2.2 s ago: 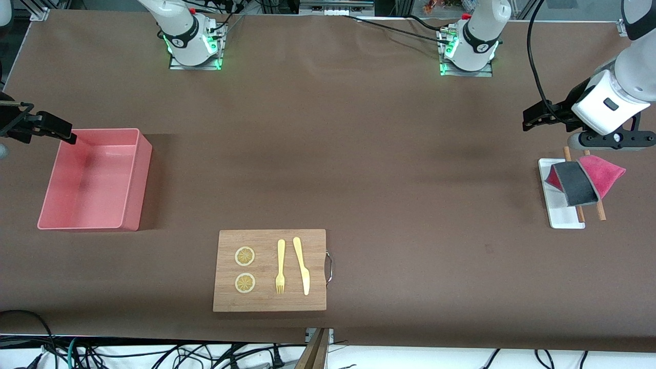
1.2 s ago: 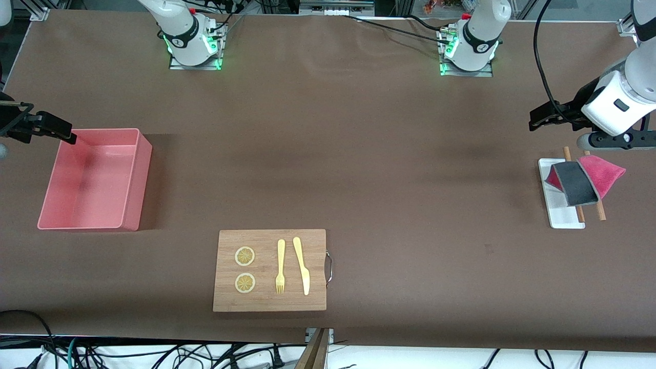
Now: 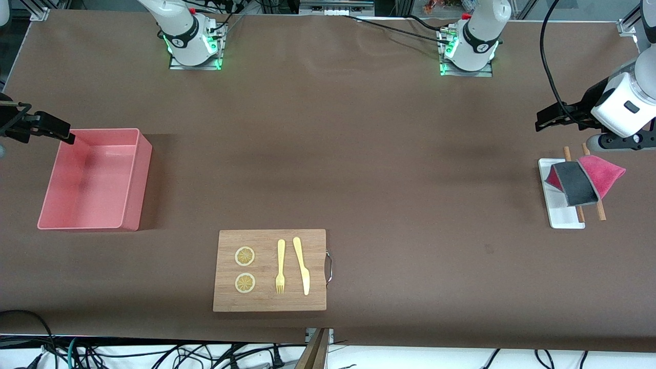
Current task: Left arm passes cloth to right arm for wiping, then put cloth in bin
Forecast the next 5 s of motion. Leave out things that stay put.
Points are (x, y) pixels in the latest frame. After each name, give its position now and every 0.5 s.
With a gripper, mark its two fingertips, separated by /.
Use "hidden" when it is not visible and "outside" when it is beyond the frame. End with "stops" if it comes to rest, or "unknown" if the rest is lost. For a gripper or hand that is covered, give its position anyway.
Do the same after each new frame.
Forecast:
pink and grey cloth: (584, 179) (584, 179) (584, 179) (584, 179) (582, 180) (576, 180) (561, 174) (514, 168) (418, 158) (329, 154) (276, 153)
robot's left gripper: (537, 127)/(577, 125) (597, 137)/(636, 136) (625, 150)/(655, 152) (605, 165)/(630, 168) (599, 171)/(613, 173) (611, 176)/(613, 176) (606, 159)/(607, 159) (533, 157)/(533, 157) (435, 147)/(436, 146) (327, 145)/(328, 144) (272, 141)/(273, 140)
robot's right gripper: (29, 139)/(71, 140) (29, 139)/(71, 140) (29, 139)/(71, 140) (29, 139)/(71, 140) (29, 139)/(71, 140) (29, 139)/(70, 140) (32, 139)/(73, 140) (43, 143)/(83, 143) (62, 150)/(100, 149) (124, 163)/(156, 168) (172, 175)/(201, 185)

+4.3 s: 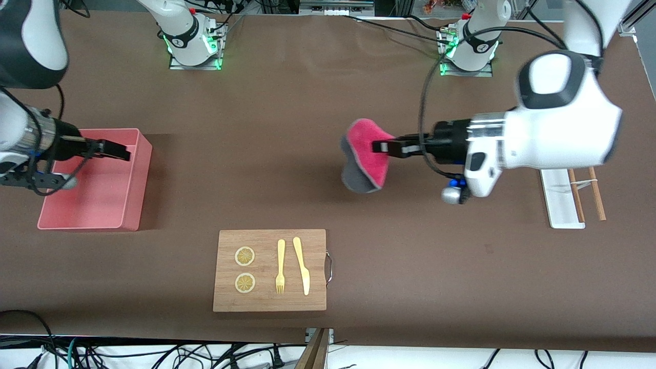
pink and grey cloth: (365, 155) (285, 153) (270, 153) stops
robot's left gripper: (371, 145)/(372, 145) (286, 142)/(287, 141) (269, 141)/(270, 141) stops
robot's right gripper: (94, 155)/(129, 158) (157, 171)/(187, 179) (178, 181)/(205, 192) (199, 178)/(224, 188) (211, 148)/(237, 157) (224, 132)/(251, 141) (233, 129)/(258, 140) (237, 125)/(260, 136) (237, 125)/(257, 137) (244, 127)/(262, 140) (249, 126)/(265, 138)

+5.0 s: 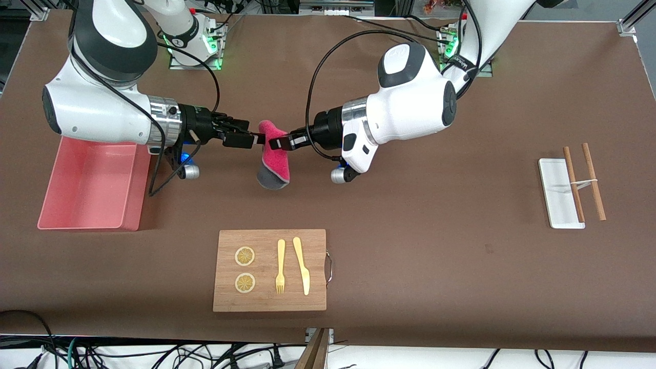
pink and grey cloth: (274, 156) (274, 156) (274, 156) (274, 156) (274, 156) (274, 156) (273, 155) (267, 157) (265, 161) (264, 166) (262, 168)
robot's left gripper: (269, 143)/(270, 142) (269, 143)/(270, 142) (269, 143)/(271, 143) (269, 143)/(271, 143) (270, 144)/(271, 143) (270, 144)/(271, 143) (270, 144)/(271, 143) (269, 146)/(273, 144) (285, 162)/(303, 149) (372, 177)/(389, 161) (476, 171)/(495, 160)
robot's right gripper: (249, 126)/(265, 138) (249, 124)/(266, 138) (226, 145)/(241, 159) (230, 177)/(243, 193) (257, 179)/(269, 196) (271, 173)/(282, 187) (278, 177)/(279, 178) (270, 181)/(270, 181) (264, 183)/(264, 184) (270, 180)/(270, 181) (277, 175)/(278, 176)

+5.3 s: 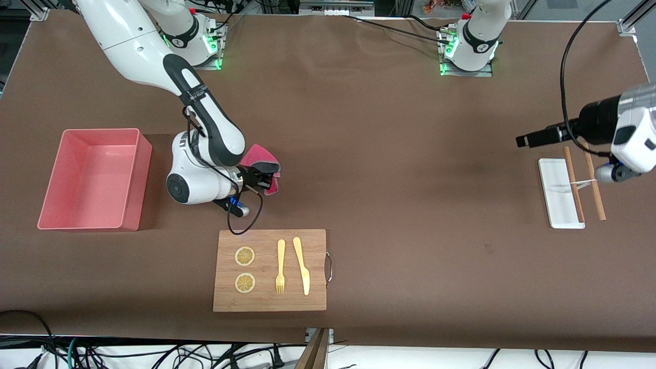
pink and grey cloth: (259, 169) (234, 176) (209, 182) (216, 184) (250, 180) (247, 180) (224, 183) (195, 182) (159, 174) (96, 160) (85, 163)
robot's left gripper: (518, 140)/(547, 131) (538, 131)/(576, 122) (544, 139)/(583, 131) (549, 134)/(589, 128) (552, 130)/(593, 124) (548, 129)/(590, 124) (537, 129)/(579, 125) (550, 127)/(593, 123) (565, 122)/(610, 117) stops
robot's right gripper: (269, 175)/(270, 175) (236, 183)/(237, 184) (203, 188)/(205, 188) (221, 188)/(223, 189) (261, 187)/(262, 188) (264, 188)/(265, 188) (230, 191)/(231, 191) (195, 193)/(197, 193) (164, 180)/(166, 180) (88, 163)/(90, 163) (84, 164)/(86, 164)

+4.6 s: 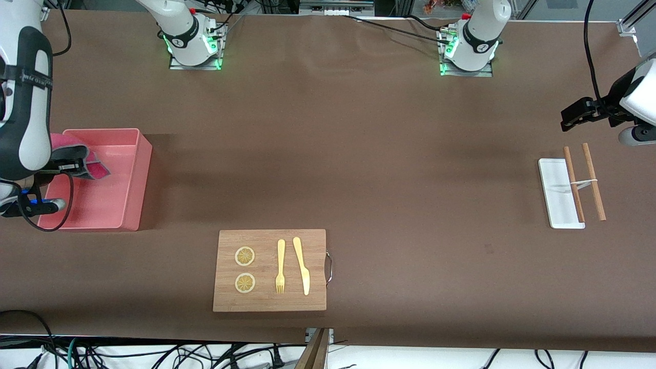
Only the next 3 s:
pink and grey cloth: (78, 158) (88, 164) (93, 170) (99, 175) (104, 179) stops
robot's right gripper: (79, 162)/(81, 162) (89, 164)/(90, 164) (93, 173)/(99, 172) (44, 170)/(75, 169) (7, 149)/(50, 144) outside/(45, 120) (24, 119)/(70, 120)

